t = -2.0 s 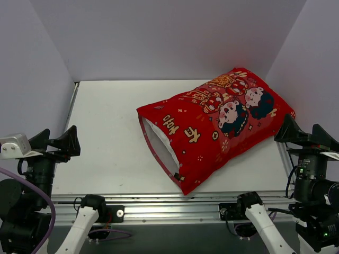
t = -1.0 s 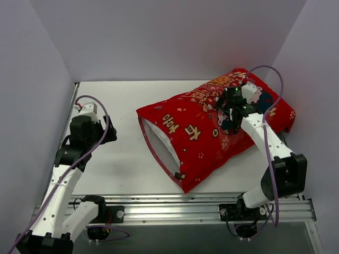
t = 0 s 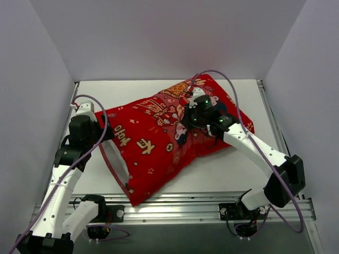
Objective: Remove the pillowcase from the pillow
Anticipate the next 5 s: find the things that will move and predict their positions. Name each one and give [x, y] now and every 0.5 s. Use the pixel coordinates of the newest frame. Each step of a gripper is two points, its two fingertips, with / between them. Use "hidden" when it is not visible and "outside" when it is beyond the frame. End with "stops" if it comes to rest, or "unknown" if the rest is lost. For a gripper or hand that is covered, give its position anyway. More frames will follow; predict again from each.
red printed pillowcase: [172, 135] [196, 136] [200, 136] [197, 135] [170, 128] [158, 123] [158, 121] [156, 119] stops
white pillow: [174, 134] [197, 133] [201, 132] [197, 131] [168, 125] [156, 121] [156, 119] stops
robot's left gripper: [94, 132]/[112, 128] [104, 130]/[121, 127] [146, 125]/[160, 124] [158, 147]/[171, 145] [150, 150]/[165, 148] [157, 141]/[173, 140] [158, 139]/[175, 142] [155, 139]/[172, 145] [173, 137]/[189, 147] [185, 134]/[201, 145] [185, 134]/[199, 141]
robot's right gripper: [183, 122]/[184, 121] [213, 109]/[226, 113] [211, 104]/[228, 110] [187, 110]/[203, 111] [147, 104]/[162, 101] [188, 102]/[207, 106] [207, 127]/[222, 133] [199, 121]/[205, 123] [194, 117]/[197, 117] [195, 115]/[196, 115] [193, 114]/[195, 115]

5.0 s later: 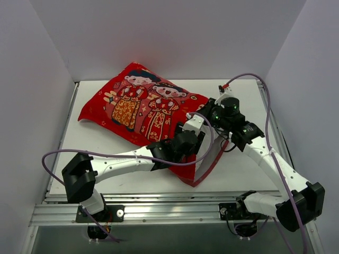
red printed pillowcase: [156, 119] [156, 119] [158, 120] [158, 120] [158, 120] [156, 119] [157, 116] [153, 111] [149, 106] [149, 104] [149, 108]
robot's left gripper: [186, 134]/[198, 140] [187, 137]/[187, 137] [189, 135]/[189, 135] [190, 135]/[190, 135] [190, 136]/[190, 136] [186, 140]/[186, 140] [171, 138]/[171, 138] [154, 143]/[154, 143] [139, 130]/[141, 130] [133, 125]/[140, 122] [144, 128]/[163, 131]
robot's right gripper: [194, 114]/[195, 115] [200, 121]/[211, 125] [206, 138]/[221, 144] [192, 147]/[204, 154] [190, 151]/[202, 158] [187, 149]/[188, 149] [192, 137]/[194, 137] [194, 131]/[196, 132] [193, 128]/[195, 129] [193, 129]/[195, 130] [185, 132]/[187, 132]

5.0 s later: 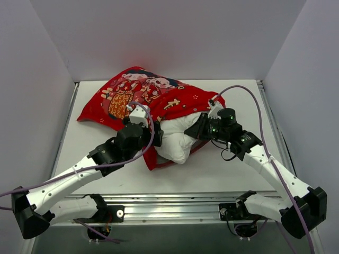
red printed pillowcase: [149, 108] [147, 105] [147, 105] [147, 105] [147, 106] [147, 106] [146, 106] [145, 106] [143, 109] [139, 115] [133, 130]
white pillow: [152, 112] [150, 110] [150, 110] [150, 110] [149, 111] [149, 111] [149, 110] [147, 110] [145, 113] [143, 120] [137, 132]
robot's left gripper: [144, 128]/[163, 131] [171, 134]/[187, 147] [175, 135]/[186, 144] [178, 136]/[178, 137] [175, 140]/[176, 140] [175, 140]/[176, 140] [174, 141]/[175, 141] [170, 143]/[170, 143] [161, 147]/[162, 147] [167, 159]/[168, 159] [188, 170]/[188, 171]
robot's right gripper: [185, 132]/[187, 132] [182, 127]/[183, 128] [181, 127]/[182, 127] [183, 124]/[188, 125] [219, 99]/[231, 105] [215, 112]/[225, 119] [214, 110]/[219, 115] [224, 108]/[225, 109] [223, 110]/[224, 111] [209, 102]/[210, 103] [197, 86]/[198, 86]

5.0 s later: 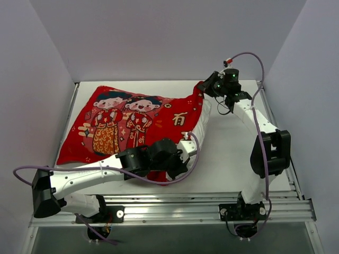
robot's left gripper: [187, 170]/[188, 171] [190, 167]/[190, 168] [191, 166]/[191, 166] [192, 162]/[193, 162] [193, 158]/[193, 159] [193, 158]/[193, 158] [192, 160]/[193, 160] [182, 155]/[192, 164] [187, 121]/[204, 134] [186, 131]/[197, 140] [177, 129]/[177, 129]
robot's right gripper: [198, 86]/[199, 86] [192, 87]/[196, 89] [212, 97]/[226, 105] [209, 123]/[221, 132] [200, 138]/[211, 145] [191, 134]/[201, 141] [186, 136]/[196, 142] [189, 139]/[190, 140] [191, 140]/[192, 140] [192, 140]/[193, 141] [195, 140]/[196, 140]

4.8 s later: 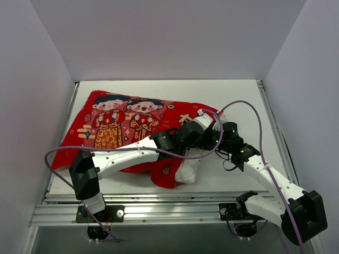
red printed pillowcase: [134, 135] [133, 134] [132, 132] [131, 130] [130, 131] [129, 133] [128, 133] [128, 134] [129, 139] [130, 142] [133, 141]
white pillow: [136, 135] [145, 136] [147, 134] [146, 132] [146, 132] [145, 134] [145, 135] [146, 136] [149, 139] [152, 141] [153, 140]
robot's left gripper: [186, 134]/[186, 134] [146, 122]/[146, 122] [138, 130]/[142, 130] [150, 114]/[169, 120] [178, 88]/[196, 98] [189, 82]/[204, 91] [193, 97]/[200, 102] [191, 93]/[192, 93] [170, 93]/[172, 94] [151, 90]/[168, 94] [138, 113]/[157, 114]
robot's right gripper: [192, 141]/[194, 141] [202, 137]/[203, 137] [199, 131]/[200, 131] [195, 127]/[196, 127] [194, 127]/[196, 127] [192, 130]/[194, 130] [193, 133]/[195, 133] [198, 131]/[200, 131] [199, 135]/[201, 134] [205, 132]/[207, 131] [205, 134]/[207, 134]

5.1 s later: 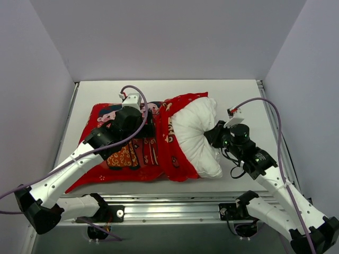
red printed pillowcase: [133, 141] [133, 136] [130, 134] [126, 133] [125, 133] [137, 119] [137, 112] [142, 112] [143, 113] [143, 112] [147, 110]
white pillow: [153, 140] [152, 137] [148, 135] [143, 133] [142, 132] [159, 119] [162, 113] [162, 121] [162, 126] [161, 127] [162, 130]
robot's left gripper: [135, 127]/[154, 127] [134, 115]/[152, 113] [141, 120]/[158, 122] [158, 153]/[174, 158] [167, 156]/[169, 156] [151, 142]/[151, 142] [137, 133]/[138, 133] [132, 143]/[145, 139] [134, 149]/[150, 144] stops
robot's right gripper: [205, 133]/[207, 133] [204, 134]/[206, 134] [201, 133]/[202, 133] [194, 130]/[196, 130] [195, 130]/[197, 130] [216, 110]/[218, 110] [214, 110]/[216, 111] [207, 137]/[209, 138] [205, 144]/[214, 146] [201, 112]/[219, 114] [190, 113]/[198, 114]

